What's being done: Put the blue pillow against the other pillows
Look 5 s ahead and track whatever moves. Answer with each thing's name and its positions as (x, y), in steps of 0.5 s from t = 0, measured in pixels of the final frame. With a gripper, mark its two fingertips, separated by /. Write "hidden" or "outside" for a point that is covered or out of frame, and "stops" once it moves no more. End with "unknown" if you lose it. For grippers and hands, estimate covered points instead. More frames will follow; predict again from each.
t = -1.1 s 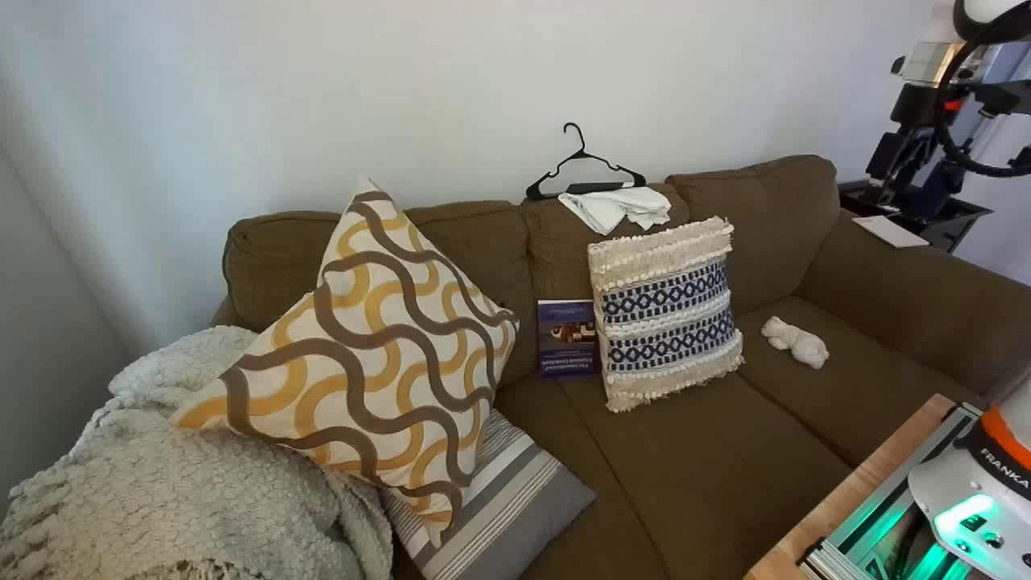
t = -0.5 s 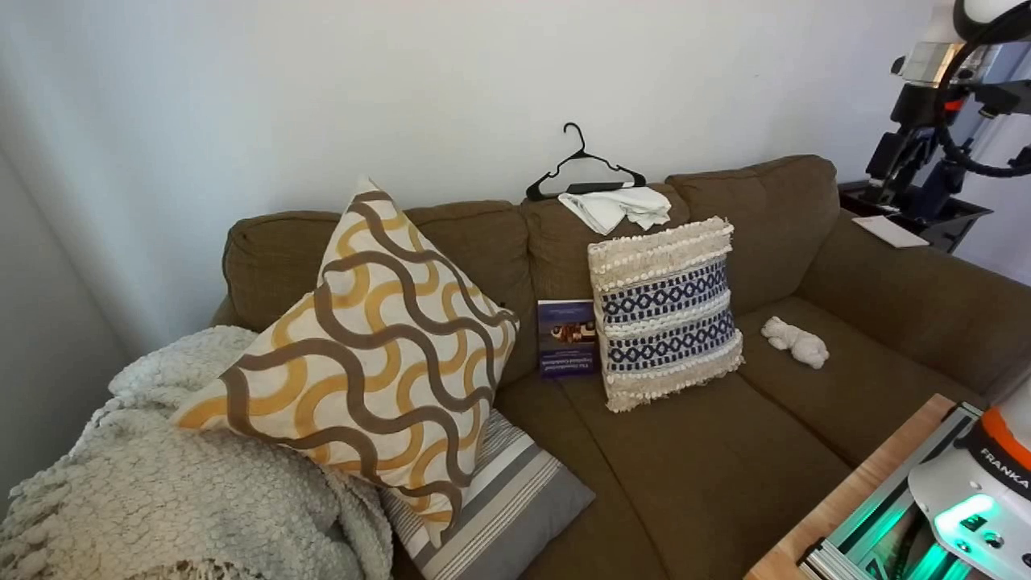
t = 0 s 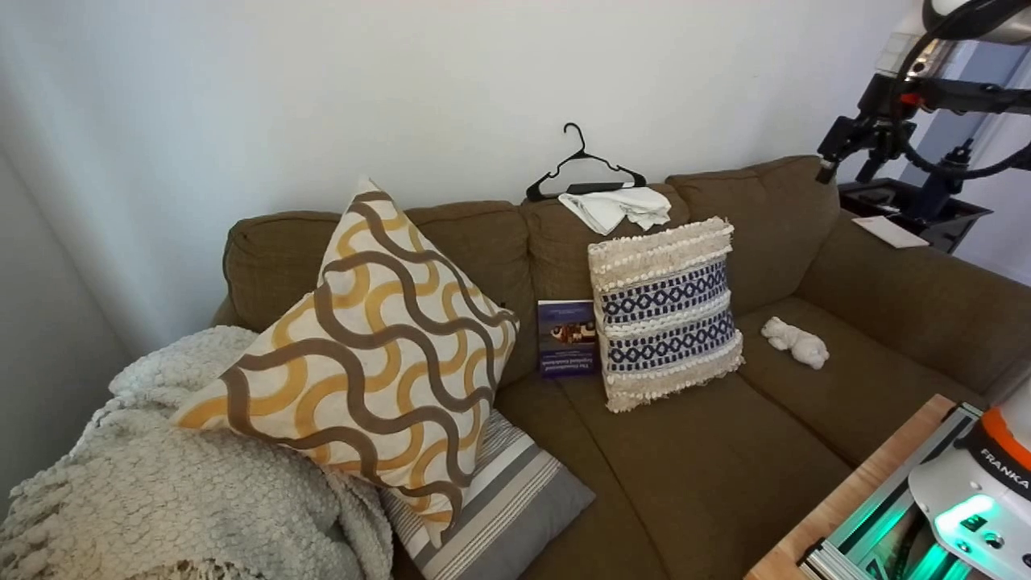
robot gripper: (823, 180)/(862, 184) (745, 164)/(788, 175) (715, 177)/(755, 191) (688, 193)/(725, 210) (665, 208)/(698, 227) (662, 218)/(691, 238) (659, 228)/(684, 249) (660, 238)/(677, 256) (669, 242)/(675, 251) (682, 240)/(688, 246) (698, 235)/(706, 238)

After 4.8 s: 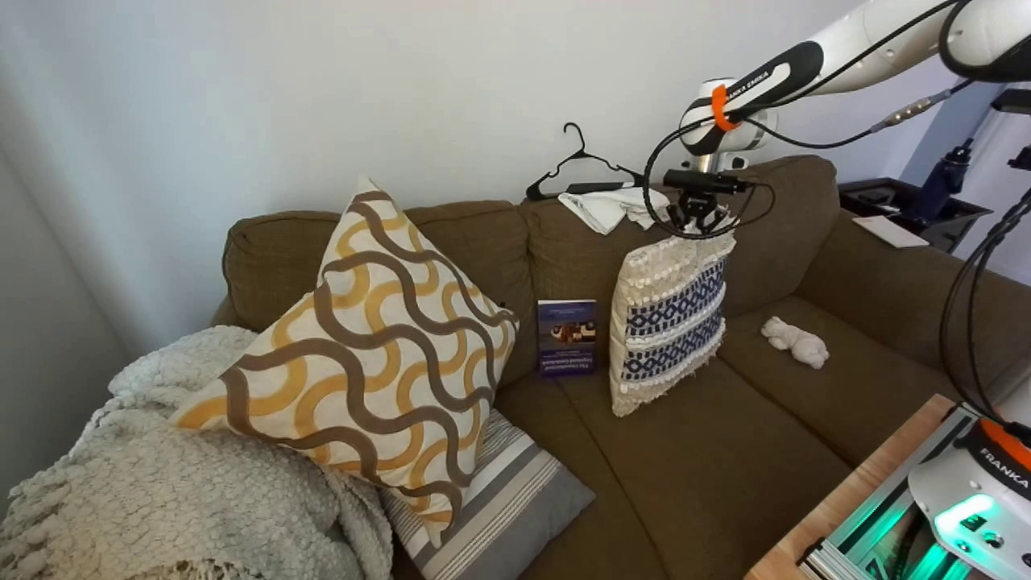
blue and white tasseled pillow: (669, 319) (679, 318) (694, 290) (700, 272) (687, 275) (680, 287) (662, 318) (628, 329) (594, 350) (567, 375) (571, 386)
robot gripper: (694, 235)/(702, 240) (701, 229)/(709, 230) (703, 198)/(712, 195) (699, 177)/(708, 172) (682, 177)/(691, 171) (674, 188)/(682, 182) (652, 224)/(660, 218) (618, 247)/(626, 241) (580, 274)/(590, 268) (554, 295)/(563, 289) (559, 311)/(570, 304)

